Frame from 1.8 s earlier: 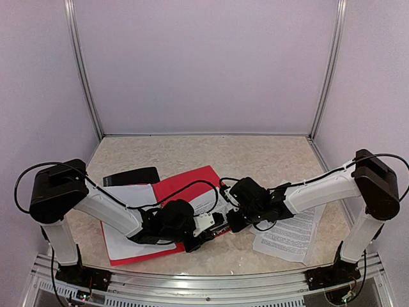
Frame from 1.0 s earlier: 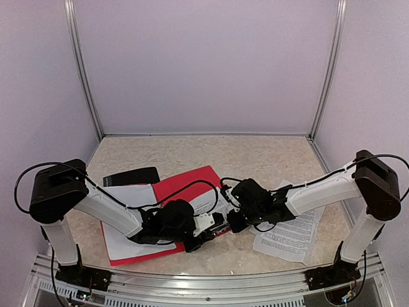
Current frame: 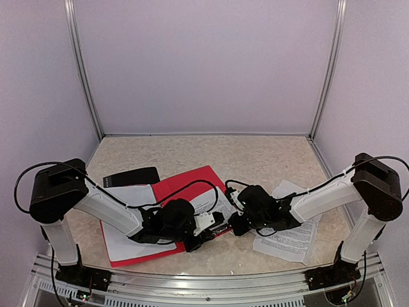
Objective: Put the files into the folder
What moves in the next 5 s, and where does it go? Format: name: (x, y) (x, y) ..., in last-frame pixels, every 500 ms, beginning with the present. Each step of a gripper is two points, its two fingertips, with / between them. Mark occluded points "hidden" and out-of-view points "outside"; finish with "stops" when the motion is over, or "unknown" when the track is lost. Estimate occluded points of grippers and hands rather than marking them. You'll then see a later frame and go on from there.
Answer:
red folder: (165, 216) (169, 212) (171, 211) (173, 209) (184, 201) (194, 196) stops
printed sheet: (209, 209) (214, 209) (215, 209) (216, 208) (220, 207) (223, 207) stops
robot's left gripper: (212, 235)/(213, 238) (214, 234)/(215, 237) (214, 233)/(215, 236) (213, 232)/(214, 235) (213, 229)/(214, 231) (213, 228)/(214, 229) (214, 228)/(214, 228) (210, 225)/(211, 226) (202, 215)/(210, 225) (159, 176)/(182, 180) (122, 180)/(144, 172)
robot's right gripper: (231, 223)/(231, 223) (235, 223)/(235, 223) (235, 223)/(235, 223) (235, 225)/(235, 225) (238, 227)/(238, 227) (238, 227)/(238, 227) (237, 228)/(239, 227) (244, 233)/(252, 228) (255, 212)/(274, 208) (248, 193)/(267, 190) (247, 191)/(265, 190)

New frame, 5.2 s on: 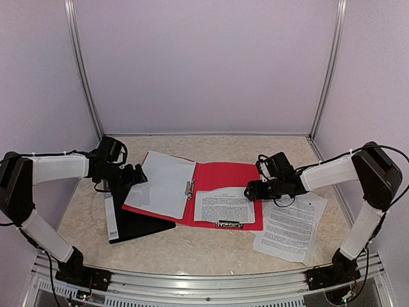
red folder: (195, 193) (197, 191) (207, 185) (221, 181) (231, 180) (241, 181) (247, 186) (245, 188) (232, 181) (219, 174) (216, 170)
printed sheet: (224, 205) (226, 205) (232, 203) (242, 199) (245, 198) (245, 199) hidden hidden hidden hidden hidden
robot's left gripper: (126, 189)/(146, 179) (136, 190)/(150, 178) (161, 177)/(172, 166) (191, 163)/(204, 151) (203, 157)/(219, 147) (224, 155)/(239, 148) (246, 197)/(262, 195) (234, 201)/(251, 203) (211, 187)/(229, 185) (194, 174)/(211, 169) (179, 180)/(198, 176)
robot's right gripper: (245, 193)/(263, 192) (245, 193)/(261, 193) (244, 192)/(261, 192) (242, 192)/(259, 193) (249, 188)/(268, 188) (266, 173)/(287, 175) (286, 157)/(307, 161) (270, 184)/(288, 186) (261, 185)/(276, 187) (253, 185)/(268, 185) (226, 181)/(240, 176)

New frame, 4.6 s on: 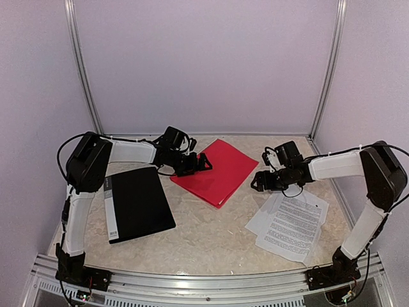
red folder: (215, 172) (216, 170) (217, 167) (219, 163) (227, 154) stops
robot's left gripper: (193, 173)/(211, 168) (169, 179)/(188, 175) (135, 181)/(156, 174) (128, 202)/(152, 197) (135, 207)/(161, 213) (142, 223)/(161, 241) (139, 223)/(153, 240) (135, 220)/(146, 234) (135, 222)/(144, 235) (136, 222)/(144, 236) (141, 227)/(141, 228)
robot's right gripper: (251, 185)/(266, 185) (216, 182)/(230, 175) (193, 198)/(206, 184) (211, 184)/(224, 174) (217, 183)/(231, 174) (217, 187)/(232, 178) (216, 190)/(230, 182) (215, 191)/(229, 182) (214, 191)/(229, 183) (213, 193)/(227, 184) (211, 197)/(225, 188)

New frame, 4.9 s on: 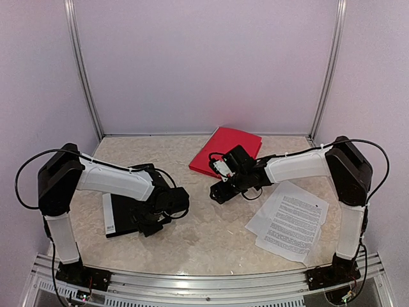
red folder: (227, 154) (227, 154) (227, 154) (227, 154) (227, 154) (232, 154) (238, 155) (243, 156) stops
black folder: (134, 200) (135, 199) (135, 199) (137, 199) (150, 197) (174, 200) (198, 204) (210, 211) stops
robot's left gripper: (140, 226)/(141, 229) (146, 219)/(150, 225) (106, 185)/(125, 181) (95, 197)/(110, 185) (116, 191)/(128, 183) (151, 189)/(165, 184) (170, 190)/(184, 187) (166, 198)/(184, 196) (172, 196)/(196, 207) (192, 235)/(199, 262) (198, 232)/(201, 255)
robot's right gripper: (211, 197)/(225, 188) (211, 197)/(225, 188) (209, 198)/(224, 189) (199, 198)/(213, 189) (189, 198)/(205, 191) (197, 200)/(214, 195) (213, 208)/(230, 205) (215, 199)/(235, 193) (224, 197)/(243, 192) (228, 199)/(246, 194) (229, 204)/(246, 199)

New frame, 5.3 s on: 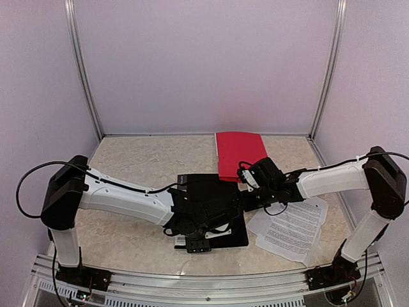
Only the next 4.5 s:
black folder: (210, 210) (210, 207) (208, 205) (206, 204) (206, 205) (205, 204) (205, 199) (206, 194) (200, 192) (188, 197)
robot's left gripper: (200, 224)/(203, 247) (202, 230)/(203, 238) (202, 229)/(203, 230) (198, 226)/(198, 226) (197, 227)/(197, 228) (196, 231)/(197, 232) (189, 207)/(204, 231) (135, 171)/(160, 173) (97, 168)/(120, 158) (78, 160)/(101, 149)
robot's right gripper: (230, 205)/(248, 201) (231, 207)/(248, 203) (231, 205)/(249, 201) (234, 199)/(251, 198) (231, 209)/(243, 212) (232, 210)/(233, 210) (227, 183)/(227, 183) (213, 173)/(213, 173) (159, 189)/(171, 183) (126, 216)/(148, 202)

